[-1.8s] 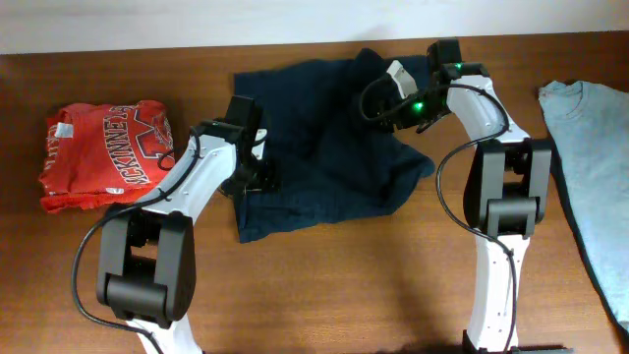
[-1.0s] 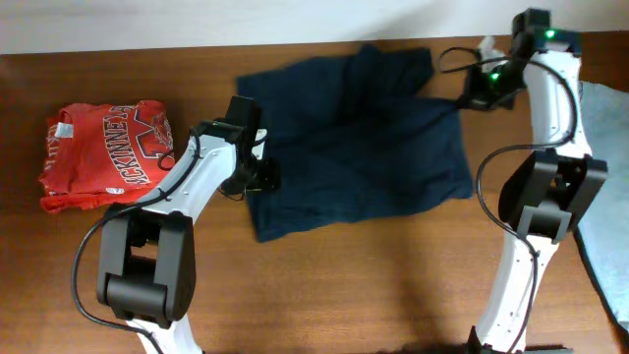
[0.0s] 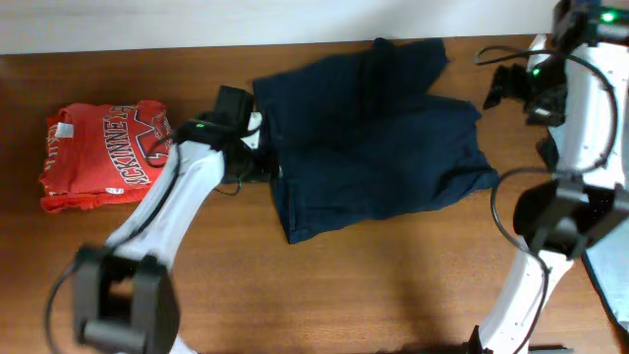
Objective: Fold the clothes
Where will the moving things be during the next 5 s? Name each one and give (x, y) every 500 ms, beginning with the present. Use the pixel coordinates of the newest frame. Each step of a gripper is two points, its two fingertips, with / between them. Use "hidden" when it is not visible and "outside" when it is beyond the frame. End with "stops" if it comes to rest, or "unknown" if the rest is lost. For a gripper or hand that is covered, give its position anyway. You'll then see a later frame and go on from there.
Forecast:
dark navy shorts: (363, 143) (363, 143) (363, 143) (360, 147) (344, 168) (338, 175) stops
robot's left gripper: (247, 171)/(278, 170) (256, 150)/(267, 151) (313, 173)/(313, 173) (303, 204)/(303, 204) (269, 233)/(269, 233) (263, 243)/(263, 243) (240, 173)/(275, 177) (218, 149)/(271, 148) stops
robot's right gripper: (486, 104)/(527, 119) (482, 153)/(482, 153) (454, 181)/(454, 181) (453, 178)/(453, 178) (451, 182)/(452, 182) (447, 156)/(453, 157) (455, 182)/(456, 182) (466, 213)/(482, 218) (424, 223)/(435, 225) (432, 252)/(436, 253) (436, 245)/(439, 246)

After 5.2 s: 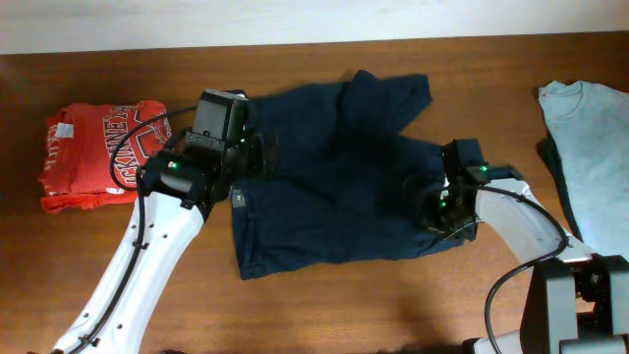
dark navy shorts: (336, 177) (339, 179) (341, 180) (342, 181) (342, 181) (342, 181) (343, 181) (347, 180) (352, 180) stops
robot's left gripper: (219, 150)/(272, 147) (219, 150)/(272, 147) (219, 150)/(272, 147) (219, 150)/(272, 147) (219, 151)/(271, 149) (218, 155)/(271, 152) (218, 156)/(271, 153) (217, 156)/(270, 153) (217, 156)/(270, 153) (221, 160)/(272, 158) (213, 191)/(265, 192)
robot's right gripper: (430, 231)/(434, 232) (431, 247)/(431, 247) (449, 285)/(449, 285) (439, 158)/(471, 168) (346, 77)/(378, 78) (339, 90)/(364, 93) (364, 104)/(370, 105) (417, 127)/(419, 128) (424, 150)/(463, 166) (435, 136)/(481, 150) (456, 152)/(510, 168)

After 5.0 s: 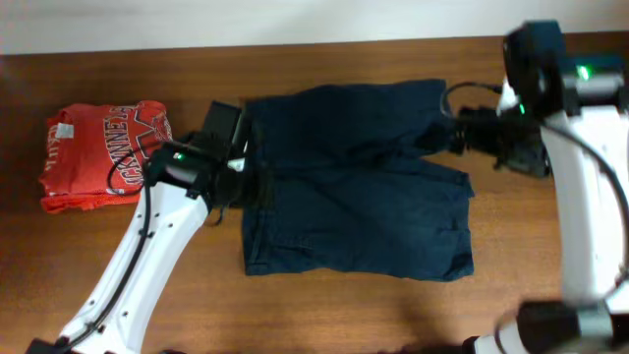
dark navy shorts: (353, 180) (353, 180) (353, 181) (353, 182) (351, 183) (351, 184) (350, 183) (346, 180) (342, 176) (330, 199) (326, 196)
robot's left gripper: (213, 191)/(265, 192) (227, 251)/(276, 245) (248, 258)/(285, 253) (258, 266)/(275, 264) (257, 257)/(257, 257) (257, 255)/(258, 255) (257, 255)/(258, 255) (256, 256)/(256, 256) (237, 223)/(238, 223) (219, 228)/(220, 228) (225, 204)/(225, 204)
robot's right gripper: (456, 152)/(510, 168) (421, 260)/(465, 278) (432, 247)/(473, 267) (444, 247)/(481, 270) (438, 269)/(472, 290) (433, 282)/(456, 299) (431, 273)/(454, 289) (441, 286)/(441, 286) (461, 248)/(461, 248) (470, 252)/(470, 253) (442, 176)/(442, 176)

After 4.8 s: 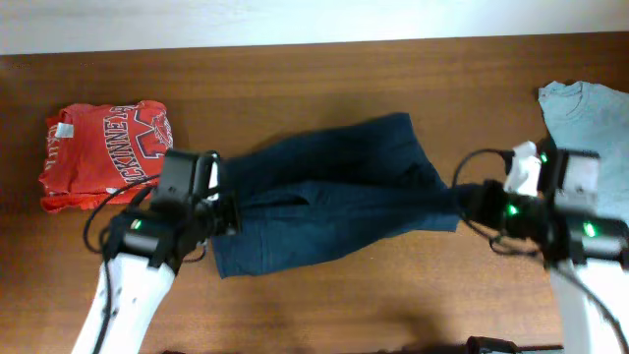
dark navy shorts: (330, 196) (320, 197) (313, 183) (309, 176) (308, 176) (309, 176) (310, 176) (310, 176) (310, 176) (313, 176) (326, 174)
robot's left gripper: (226, 210)/(227, 210) (216, 194)/(216, 194) (206, 176)/(207, 176) (168, 174)/(215, 158) (205, 179)/(227, 173) (241, 185)/(241, 185) stops
robot's right gripper: (466, 196)/(466, 196) (399, 163)/(399, 163) (401, 131)/(401, 131) (384, 127)/(424, 128) (380, 136)/(401, 134) (352, 136)/(355, 135) (346, 115)/(355, 114) (412, 129)/(451, 137) (409, 154)/(442, 162) (395, 157)/(415, 162) (438, 166)/(438, 166)

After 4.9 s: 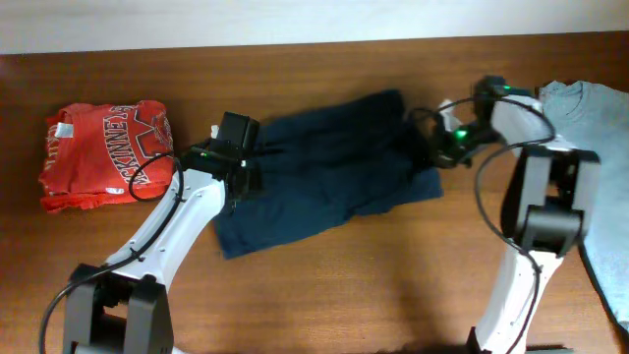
dark navy shorts: (325, 174) (329, 175) (333, 176) (325, 178) (301, 183) (290, 189) stops
robot's left gripper: (238, 186)/(239, 186) (251, 173)/(251, 173) (266, 181)/(266, 181) (263, 178)/(263, 178) (265, 179)/(265, 179) (265, 178)/(265, 178) (249, 164)/(249, 164) (201, 131)/(201, 131) (188, 136)/(188, 136) (99, 140)/(99, 140) (97, 145)/(97, 145)
robot's right gripper: (417, 163)/(417, 163) (455, 167)/(455, 167) (452, 154)/(453, 154) (372, 161)/(372, 161) (299, 173)/(299, 173) (264, 183)/(264, 183) (248, 182)/(271, 170) (302, 169)/(332, 160) (275, 187)/(301, 175) (255, 189)/(255, 189) (241, 223)/(244, 221)

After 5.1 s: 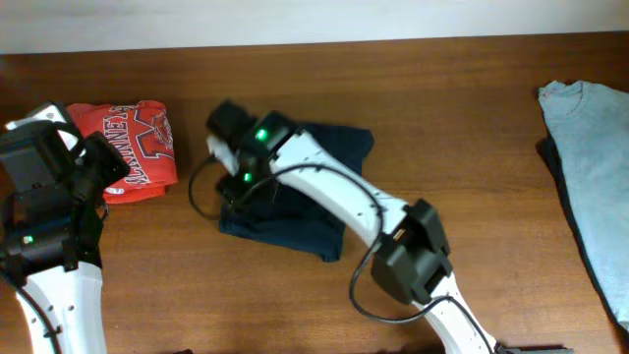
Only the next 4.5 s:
dark navy shorts: (292, 191) (292, 191) (282, 198) (276, 204) stops
robot's left gripper: (97, 146)/(97, 146) (97, 146)/(97, 146) (97, 147)/(97, 147) (100, 147)/(100, 147) (109, 146)/(109, 146) (160, 146)/(160, 146) (198, 152)/(198, 152) (248, 172)/(248, 172) (261, 198)/(261, 198) (251, 214)/(251, 214)
robot's right gripper: (230, 212)/(254, 195) (270, 194)/(298, 173) (272, 196)/(272, 195) (231, 247)/(259, 215) (263, 185)/(306, 168) (308, 149)/(355, 160) (317, 175)/(317, 175) (297, 176)/(297, 175) (298, 176)/(298, 176) (307, 191)/(307, 191)

